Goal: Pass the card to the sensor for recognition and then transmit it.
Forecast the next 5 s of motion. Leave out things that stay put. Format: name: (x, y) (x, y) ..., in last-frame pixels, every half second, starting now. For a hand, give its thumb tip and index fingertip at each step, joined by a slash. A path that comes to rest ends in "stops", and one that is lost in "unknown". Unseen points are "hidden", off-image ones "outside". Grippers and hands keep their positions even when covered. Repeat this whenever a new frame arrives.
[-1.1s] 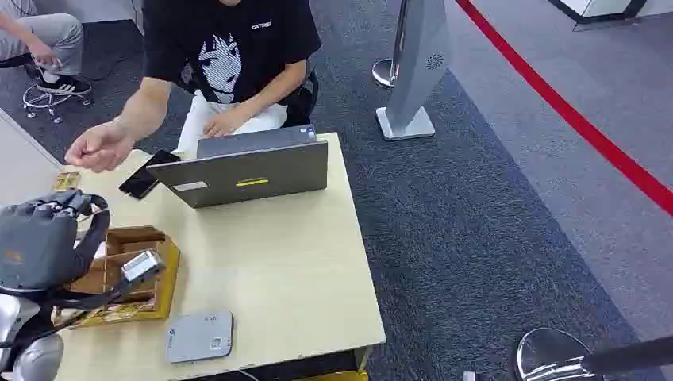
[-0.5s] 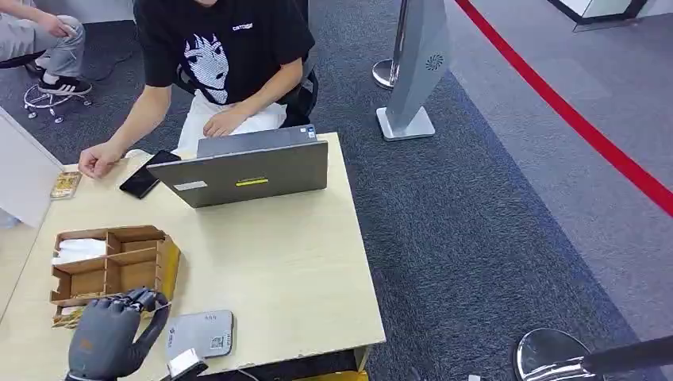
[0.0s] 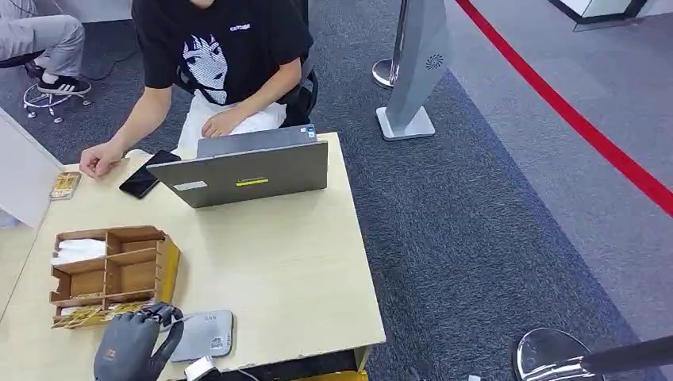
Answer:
small printed card: (176, 321) (161, 289) (146, 257) (141, 217) (149, 165) (157, 113) (173, 95) (190, 86) (205, 86) (206, 101) (198, 110)
gray robot hand: (179, 316)/(168, 308) (163, 285)/(152, 278) (147, 254)/(137, 247) (135, 235)/(120, 218) (128, 233)/(101, 193) (120, 232)/(82, 168) (119, 274)/(90, 207) (120, 326)/(106, 261) (121, 350)/(115, 286) (124, 338)/(116, 275) (124, 333)/(118, 284)
human hand on the left: (82, 166)/(89, 175) (77, 159)/(85, 169) (72, 151)/(80, 163) (81, 140)/(88, 153) (113, 126)/(115, 139) (144, 111)/(141, 124) (165, 99)/(163, 111) (184, 88)/(185, 97) (199, 87)/(201, 96) (202, 103)/(203, 113) (195, 112)/(196, 125)
human hand on the right: (206, 125)/(203, 135) (206, 125)/(203, 135) (206, 125)/(203, 135) (206, 125)/(203, 134) (206, 124)/(203, 132) (206, 122)/(203, 131) (206, 108)/(201, 116) (206, 90)/(197, 99) (208, 84)/(198, 94) (207, 97)/(198, 107) (202, 104)/(195, 115)

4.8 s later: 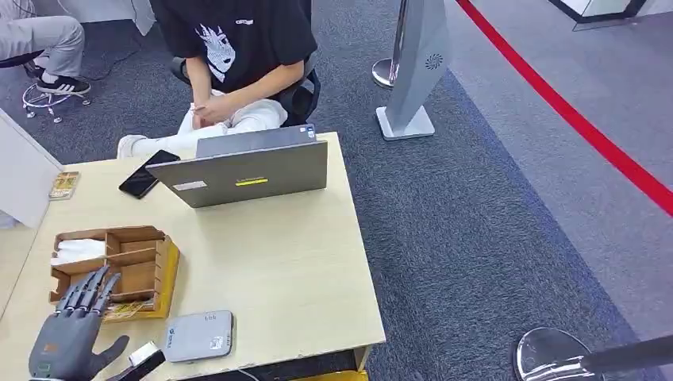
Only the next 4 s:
small yellow printed card: (125, 309) (127, 309) (103, 282) (62, 235) (21, 188) (76, 119) (170, 100) hidden hidden
gray robot hand: (126, 338)/(118, 275) (120, 325)/(118, 297) (93, 292)/(91, 279) (51, 246)/(47, 233) (9, 200)/(3, 187) outside outside outside outside
human hand on the left: (197, 112)/(199, 124) (194, 114)/(192, 126) (151, 131)/(151, 142) (82, 157)/(87, 169) (14, 183)/(23, 196) (74, 124)/(69, 137) (166, 100)/(158, 109) (211, 106)/(206, 112) (211, 112)/(206, 119)
human hand on the right: (202, 104)/(195, 114) (202, 105)/(195, 116) (206, 107)/(201, 119) (214, 111)/(209, 122) (221, 115)/(218, 125) (218, 114)/(214, 125) (217, 108)/(212, 120) stops

